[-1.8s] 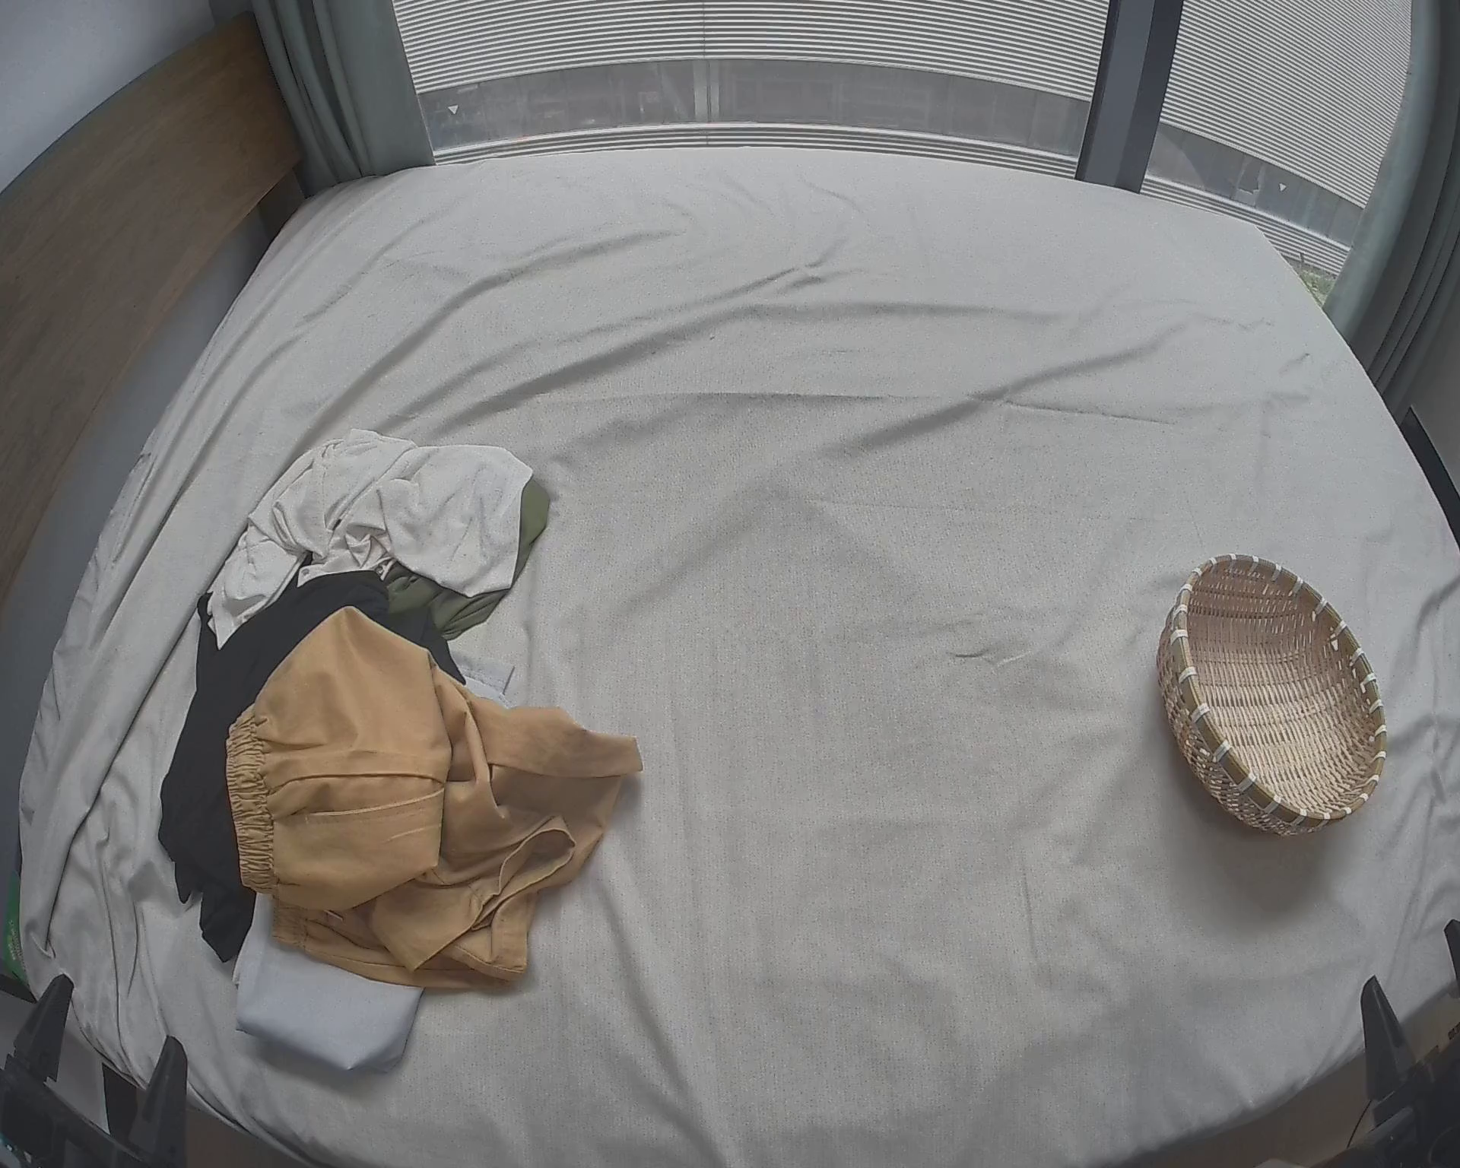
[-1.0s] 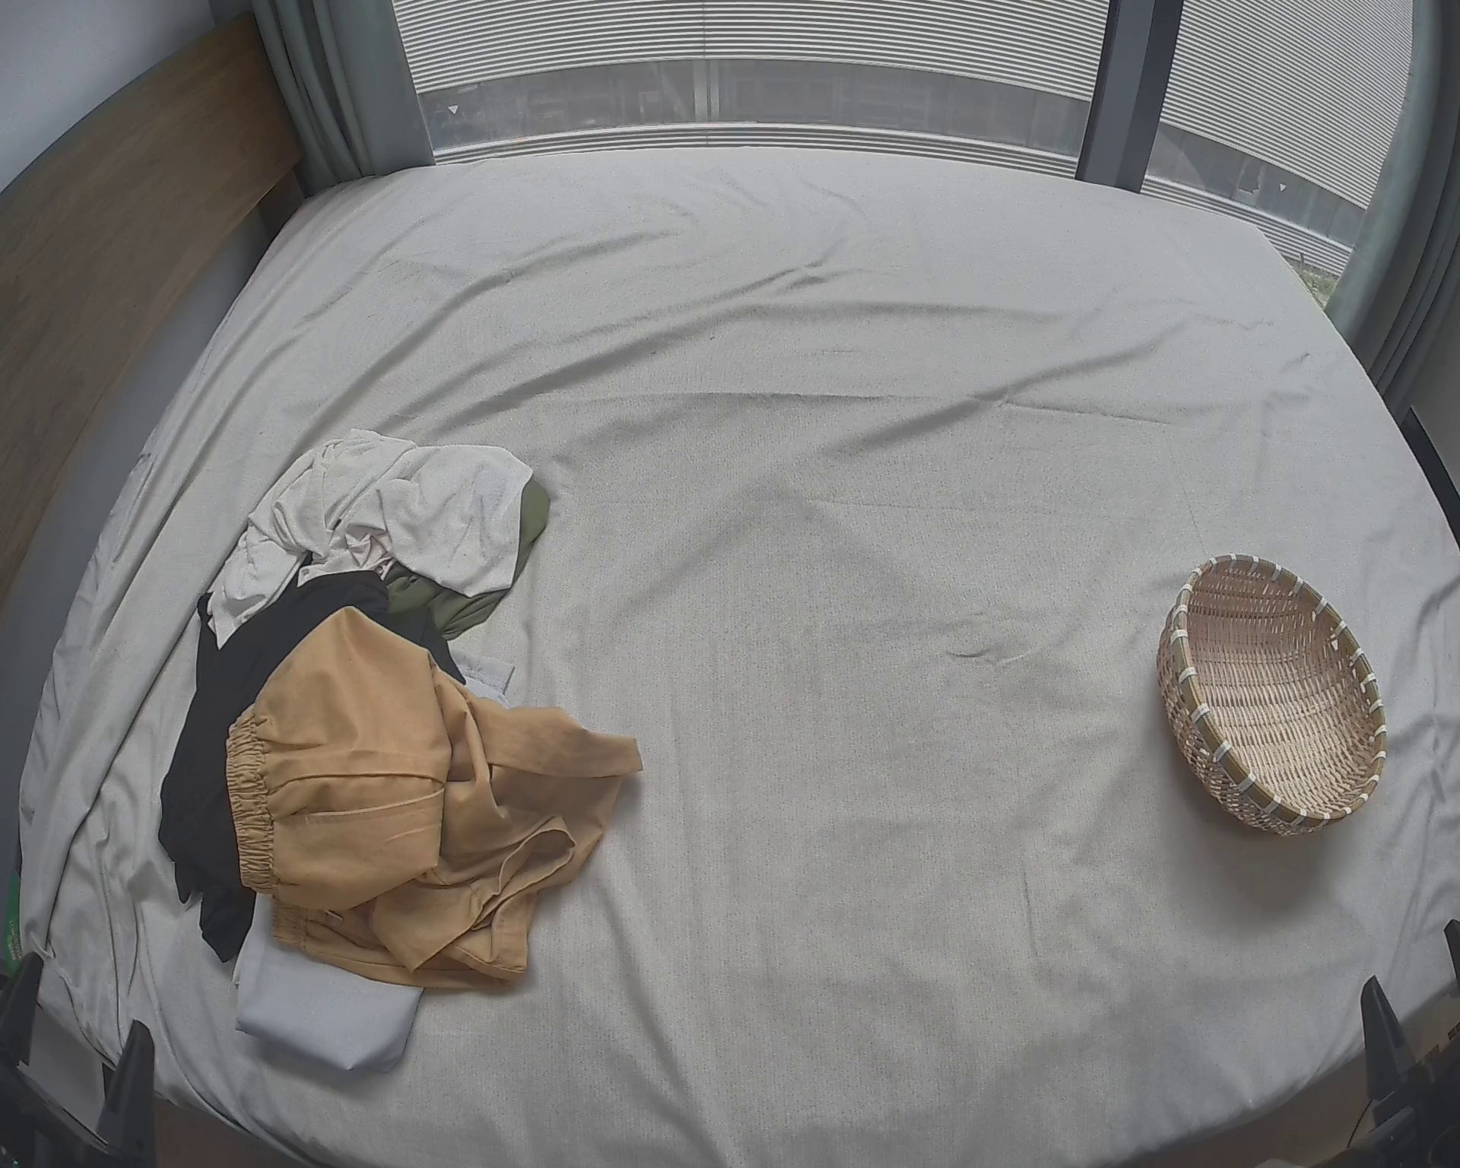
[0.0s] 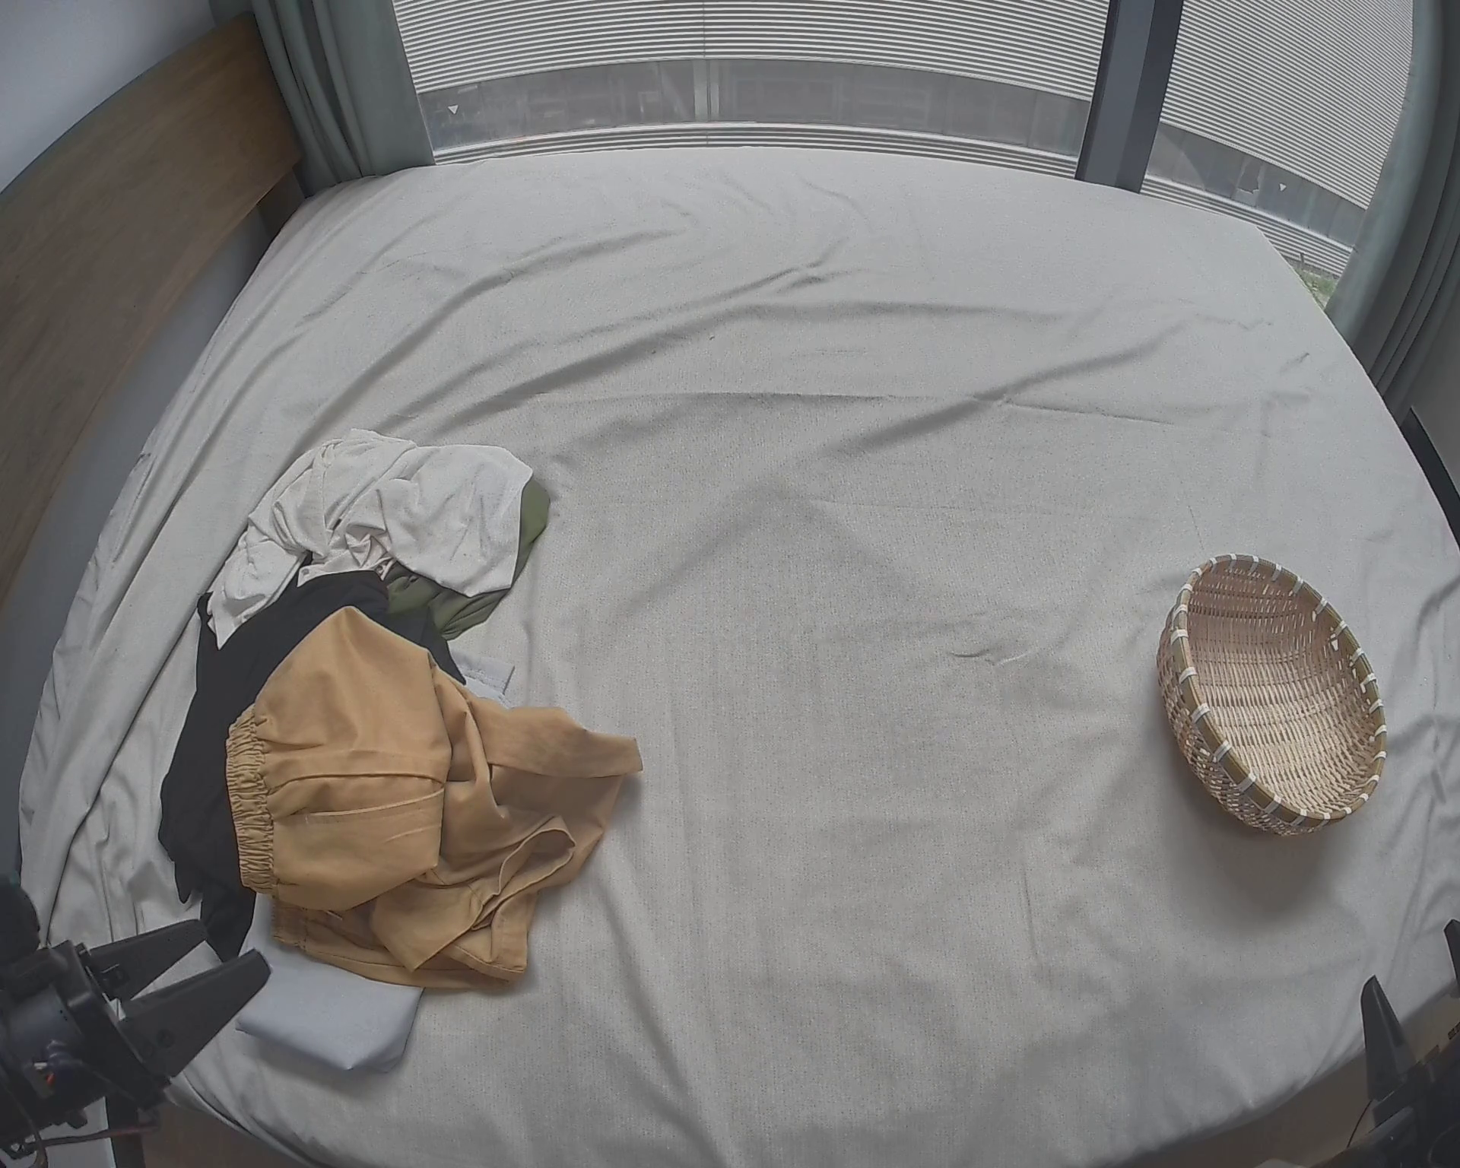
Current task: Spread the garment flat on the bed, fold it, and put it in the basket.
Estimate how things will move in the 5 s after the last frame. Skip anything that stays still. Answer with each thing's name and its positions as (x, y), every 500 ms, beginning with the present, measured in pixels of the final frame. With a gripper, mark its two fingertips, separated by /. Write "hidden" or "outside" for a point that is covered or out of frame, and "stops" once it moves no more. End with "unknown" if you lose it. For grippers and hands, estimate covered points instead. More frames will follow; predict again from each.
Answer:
tan drawstring shorts: (413, 810) (413, 810) (413, 810) (413, 810) (413, 810) (413, 810) (414, 809) (415, 808) (448, 819) (528, 847) (609, 876)
robot's left gripper: (205, 921)/(263, 952) (309, 906)/(382, 902) (377, 971)/(460, 964) (437, 986)/(522, 971) (449, 1005)/(538, 989) (462, 988)/(550, 972) (473, 978)/(558, 964) (510, 951)/(525, 948) (541, 938)/(546, 936) (646, 929)/(652, 928) (782, 964)/(789, 964)

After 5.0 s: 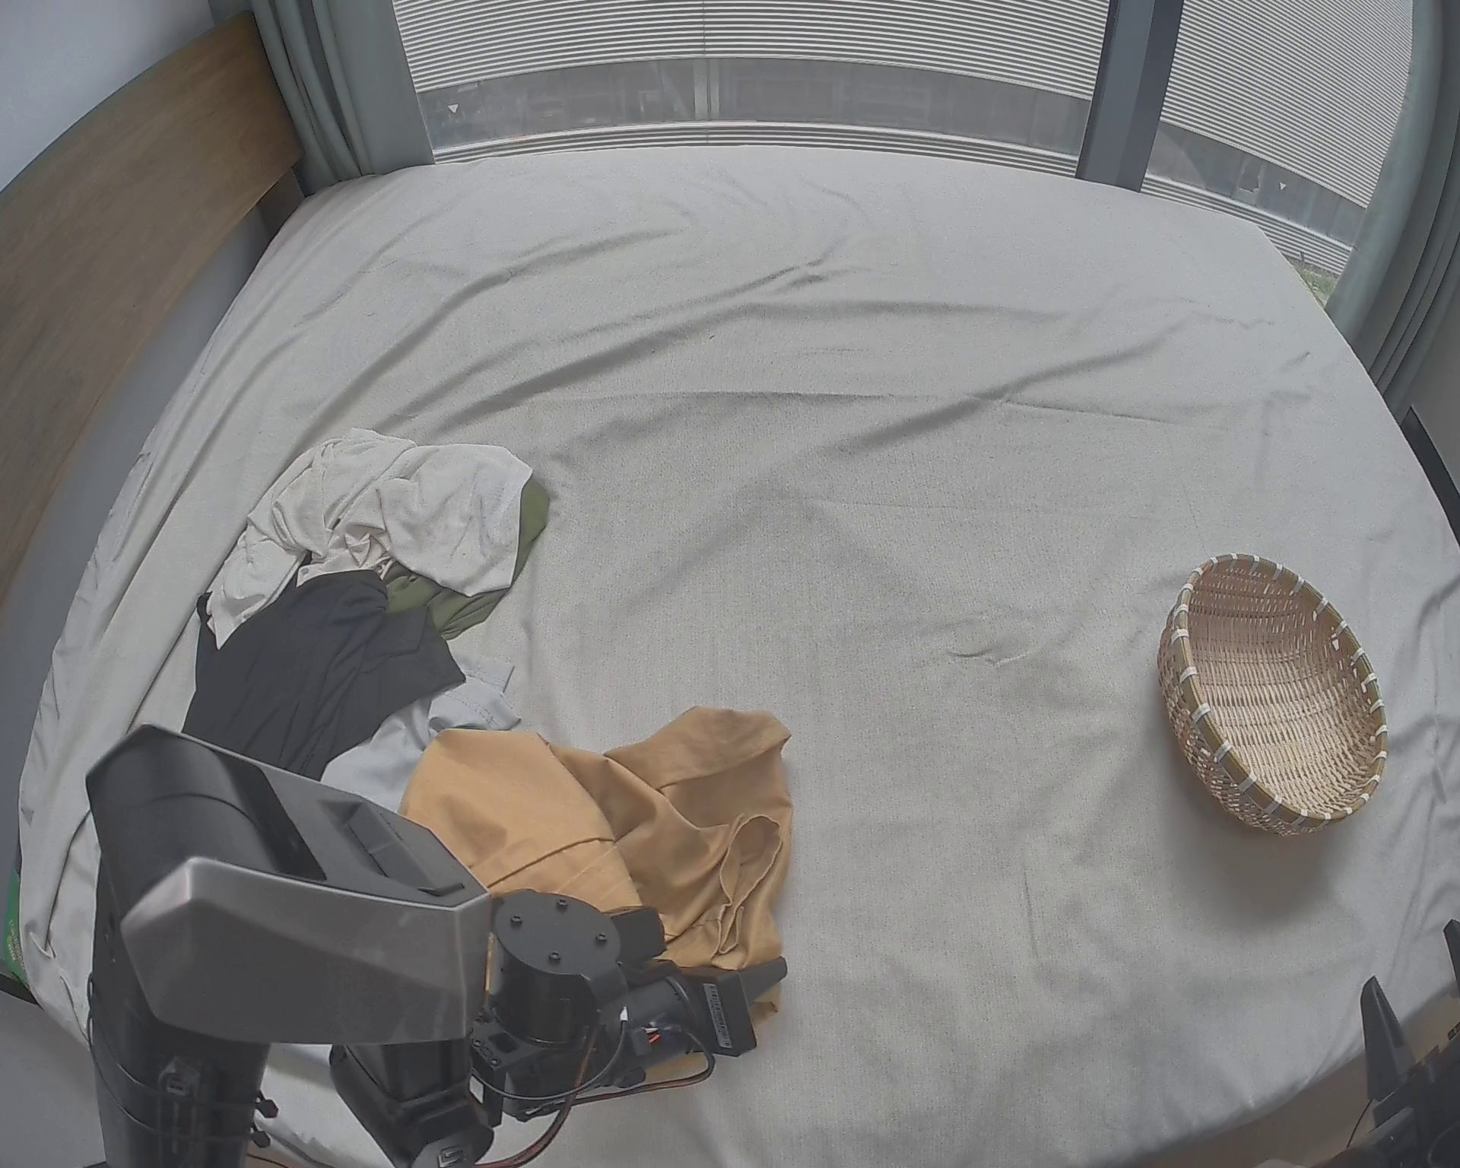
tan drawstring shorts: (609, 876) (645, 889) (682, 903) stops
robot's left gripper: (782, 964)/(789, 964) (848, 965)/(854, 966) (869, 978)/(876, 979) (815, 974)/(920, 987) (740, 978)/(855, 999) (595, 939)/(700, 944) (485, 940)/(581, 918) (455, 973)/(552, 951) (472, 993)/(571, 974) (502, 876)/(590, 835) (509, 876)/(594, 835)

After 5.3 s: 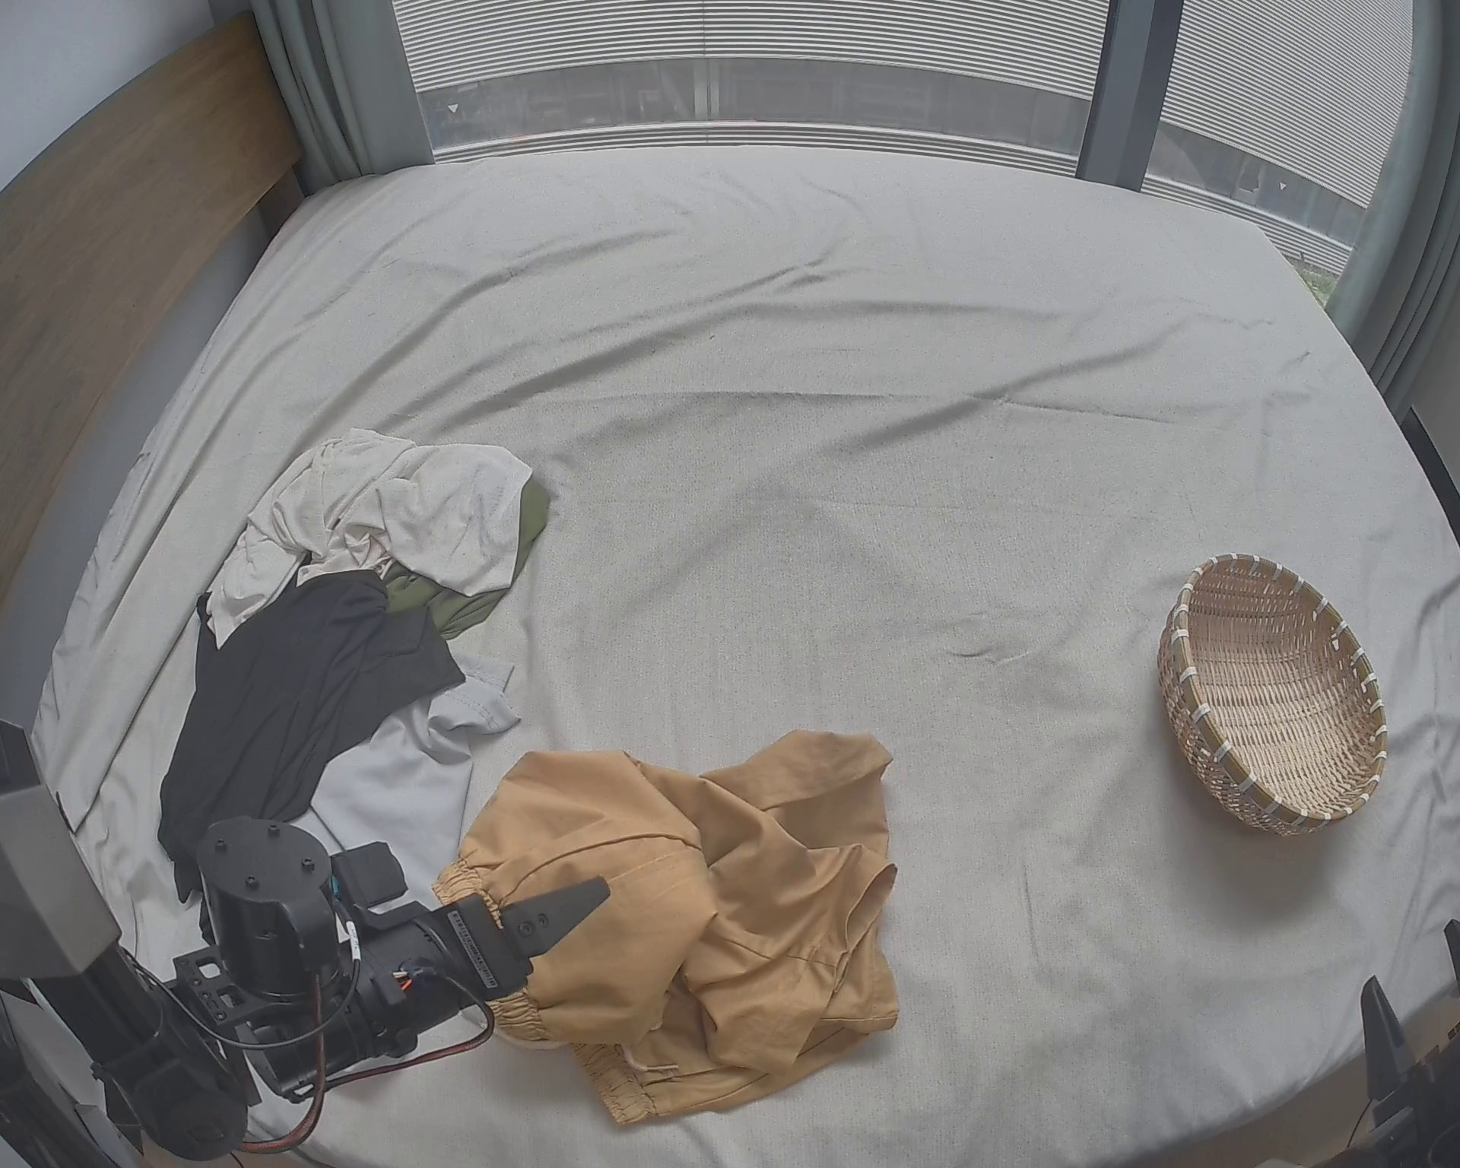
tan drawstring shorts: (684, 912) (690, 911) (694, 904) (693, 887) (686, 879) (680, 885) stops
robot's left gripper: (514, 923)/(603, 890) (542, 892)/(589, 873) (571, 807)/(575, 805) (543, 667)/(546, 665) (531, 701)/(535, 699) (507, 719)/(510, 718) (502, 725)/(505, 724) (508, 736)/(511, 735) (514, 747)/(517, 746) stops
robot's right gripper: (1378, 973)/(1453, 920) (1378, 973)/(1453, 920) (1378, 973)/(1453, 920) (1378, 973)/(1453, 920) (1378, 973)/(1453, 920) (1395, 957)/outside (1400, 899)/(1437, 852) (1275, 794)/(1291, 775) (1040, 775)/(1096, 772) (912, 837)/(988, 829) (849, 893)/(931, 877)

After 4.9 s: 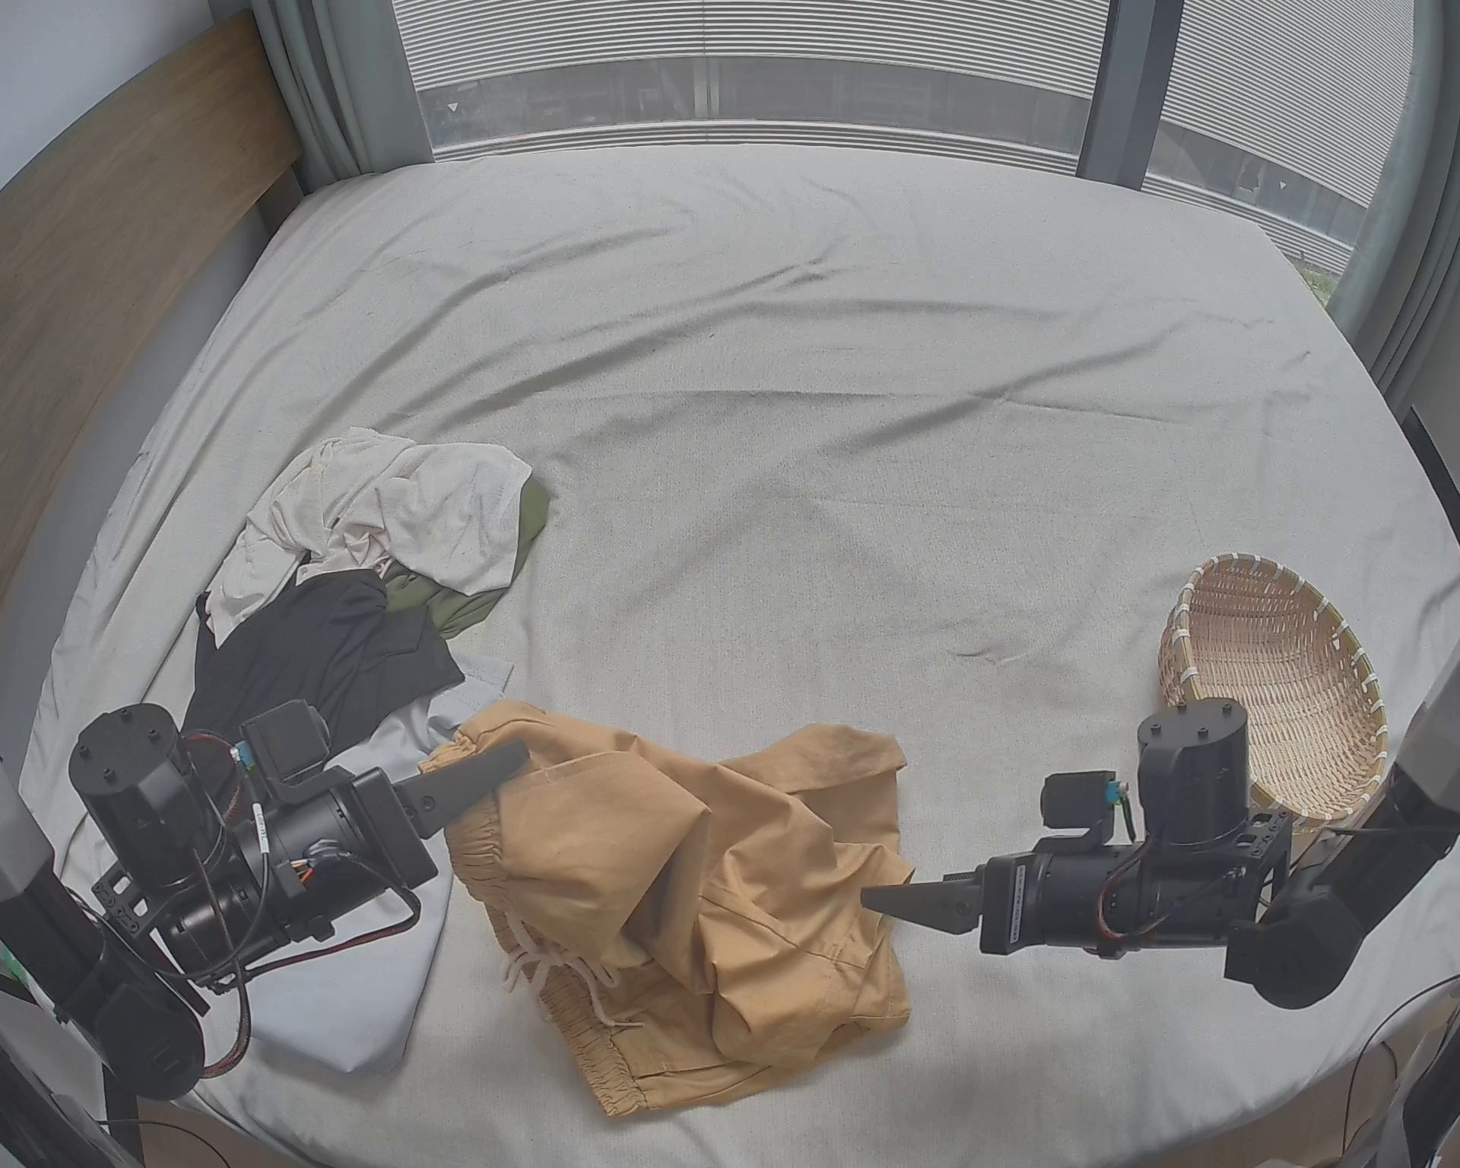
tan drawstring shorts: (682, 894) (682, 894) (682, 894) (699, 891) (719, 889) (714, 897) (714, 899) (714, 898) (713, 897) (712, 895) (722, 876)
robot's left gripper: (517, 750)/(520, 749) (517, 753)/(520, 752) (517, 751)/(520, 750) (523, 733)/(527, 733) (533, 744)/(536, 744) (533, 745)/(537, 744) (532, 742)/(535, 741) (534, 743)/(537, 742) (535, 740)/(538, 739) (534, 738)/(538, 737) (527, 693)/(530, 692)
robot's right gripper: (861, 889)/(943, 874) (824, 910)/(907, 893) (826, 901)/(848, 898) (928, 842)/(932, 842) (994, 779)/(996, 780) (888, 843)/(954, 846) (840, 899)/(908, 899) (837, 855)/(895, 864) (811, 842)/(872, 852) (821, 851)/(855, 854) (918, 818)/(921, 819)

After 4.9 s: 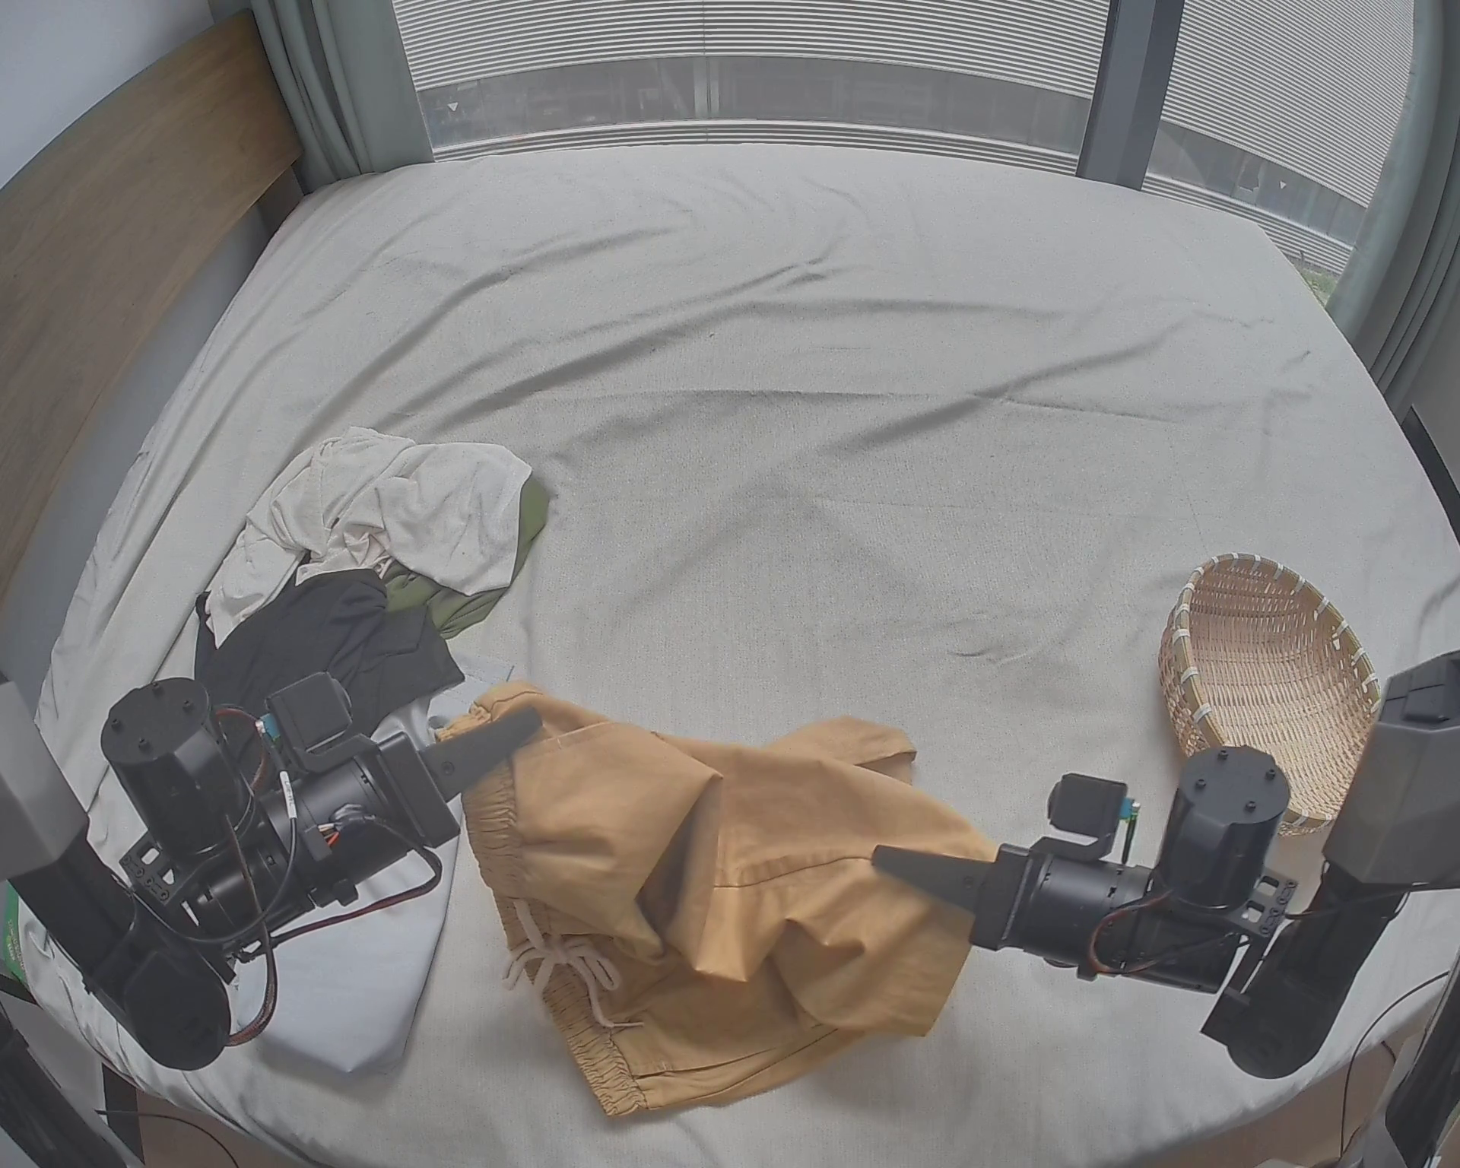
tan drawstring shorts: (714, 887) (755, 830) (762, 780) (770, 771) (779, 762) (787, 753) (788, 722) (782, 713) (774, 723) (767, 738) (760, 753)
robot's left gripper: (528, 710)/(531, 708) (512, 667)/(515, 667) (450, 610)/(453, 609) (452, 624)/(454, 623) (440, 615)/(443, 614) (452, 606)/(455, 604) (465, 547)/(468, 545) (484, 517)/(487, 515) (502, 519)/(505, 517) (490, 546)/(538, 504) (477, 584)/(528, 539)
robot's right gripper: (890, 839)/(893, 840) (1051, 714)/(1052, 715) (1127, 629)/(1128, 631) (1166, 620)/(1167, 622) (1174, 596)/(1175, 599) (1152, 525)/(1153, 527) (1141, 478)/(1142, 480) (1109, 471)/(1111, 473) (1094, 471)/(1095, 473) (1082, 456)/(1102, 482) (1084, 510)/(1113, 546)

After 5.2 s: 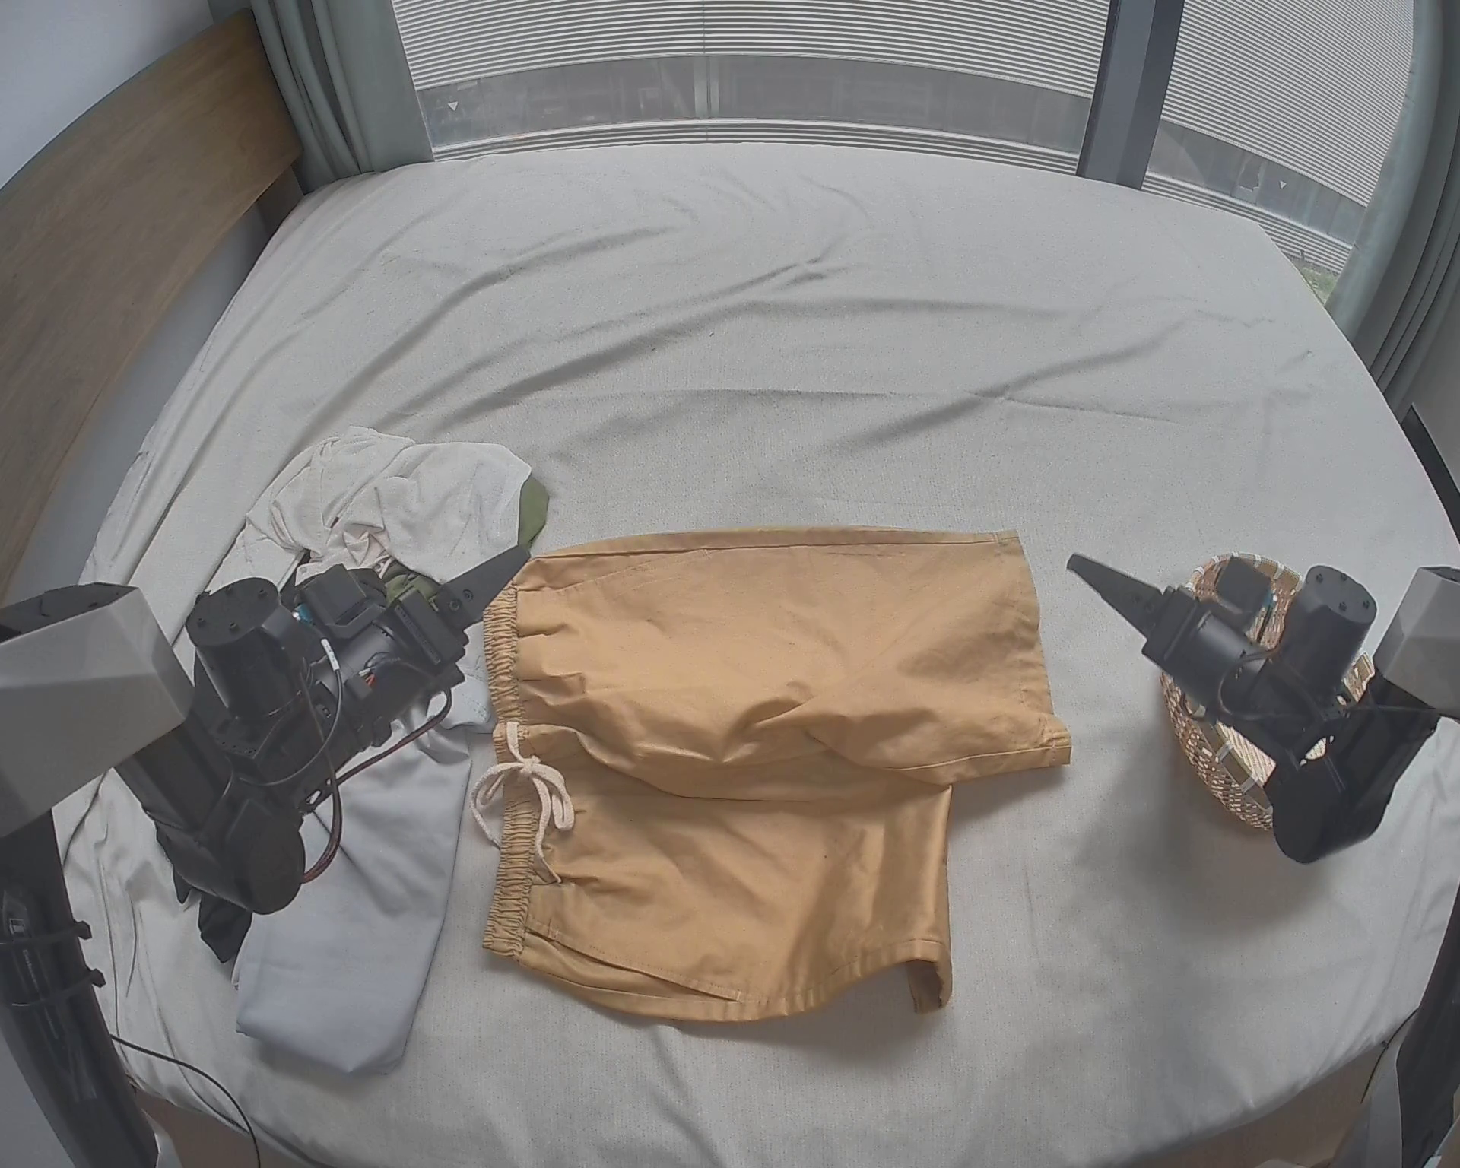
robot's left gripper: (466, 605)/(518, 562) (442, 662)/(491, 642) (453, 681)/(503, 664) (459, 684)/(510, 667) (460, 683)/(511, 666) (465, 688)/(517, 671) (468, 689)/(520, 672) stops
robot's right gripper: (1073, 578)/(1108, 607) (998, 820)/(1053, 804) (953, 857)/(1014, 839) (910, 845)/(975, 828) (903, 848)/(913, 846) (969, 874)/(972, 873) (1005, 855)/(1008, 854) (902, 949)/(975, 911) (998, 882)/(1070, 865) (1027, 869)/(1099, 858) (956, 872)/(1032, 852)

